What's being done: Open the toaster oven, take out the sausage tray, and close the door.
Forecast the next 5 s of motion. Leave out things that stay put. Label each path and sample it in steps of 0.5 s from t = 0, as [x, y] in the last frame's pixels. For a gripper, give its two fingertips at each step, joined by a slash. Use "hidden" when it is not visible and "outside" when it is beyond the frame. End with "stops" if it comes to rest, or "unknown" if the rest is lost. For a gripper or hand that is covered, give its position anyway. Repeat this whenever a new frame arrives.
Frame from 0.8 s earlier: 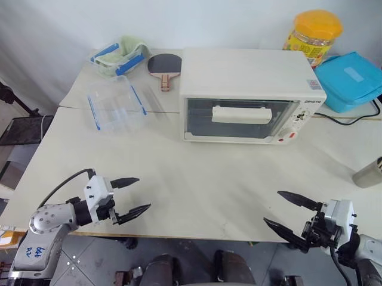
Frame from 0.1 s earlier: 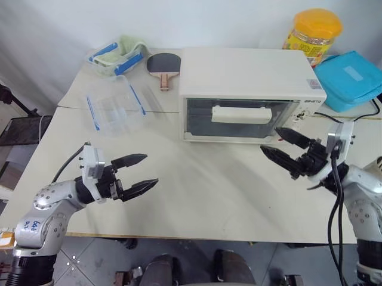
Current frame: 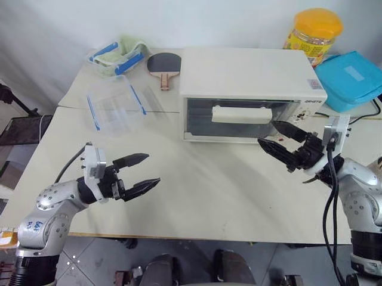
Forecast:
glass oven door with white handle: [238, 120] [239, 126] [239, 142] [241, 155] [230, 164] [230, 163] [226, 164] [227, 164] [229, 162] [231, 161] [232, 160]
metal baking tray: hidden hidden hidden hidden hidden hidden hidden hidden hidden [238, 131] [240, 142]
red sausage: hidden hidden hidden hidden hidden hidden hidden hidden hidden [254, 126] [257, 134]
left gripper: [149, 155]/[161, 179] [152, 151]/[164, 170] [178, 119]/[178, 121] [207, 137]/[208, 139] [204, 157]/[205, 159] [188, 157]/[198, 172] [171, 149]/[187, 168] [185, 131]/[201, 151] [188, 120]/[203, 139] [185, 112]/[200, 128] [188, 129]/[195, 137]
right gripper: [271, 122]/[257, 139] [265, 136]/[247, 156] [263, 153]/[247, 182] [273, 169]/[260, 197] [311, 159]/[286, 185] [255, 116]/[232, 143] [229, 102]/[216, 114] [217, 105]/[214, 109] [221, 118]/[221, 122] [229, 134]/[230, 138] [234, 149]/[234, 152]

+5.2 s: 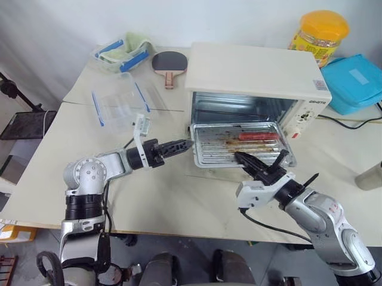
glass oven door with white handle: [232, 160] [232, 160] [231, 161] [230, 162] [229, 162] [229, 162] [237, 126] [244, 119] stops
metal baking tray: [241, 145] [231, 140] [209, 151] [186, 163] [157, 169] [127, 163] [127, 163] [151, 169] [192, 177] [235, 185] [235, 189]
red sausage: [258, 136] [245, 128] [226, 142] [206, 159] [182, 167] [154, 153] [151, 150] [173, 160] [216, 180] [254, 197] [254, 200]
left gripper: [193, 141]/[193, 144] [202, 135]/[201, 138] [185, 148]/[184, 151] [164, 163]/[164, 165] [137, 171]/[137, 175] [112, 173]/[114, 176] [115, 174]/[117, 177] [136, 176]/[138, 179] [175, 176]/[175, 179] [215, 176]/[214, 178] [218, 178]/[216, 180]
right gripper: [235, 153]/[235, 155] [225, 148]/[225, 151] [240, 158]/[240, 161] [263, 169]/[263, 171] [284, 179]/[282, 181] [273, 181]/[273, 183] [284, 135]/[283, 138] [281, 154]/[278, 161] [300, 179]/[288, 198] [322, 205]/[304, 234] [315, 203]/[297, 233]

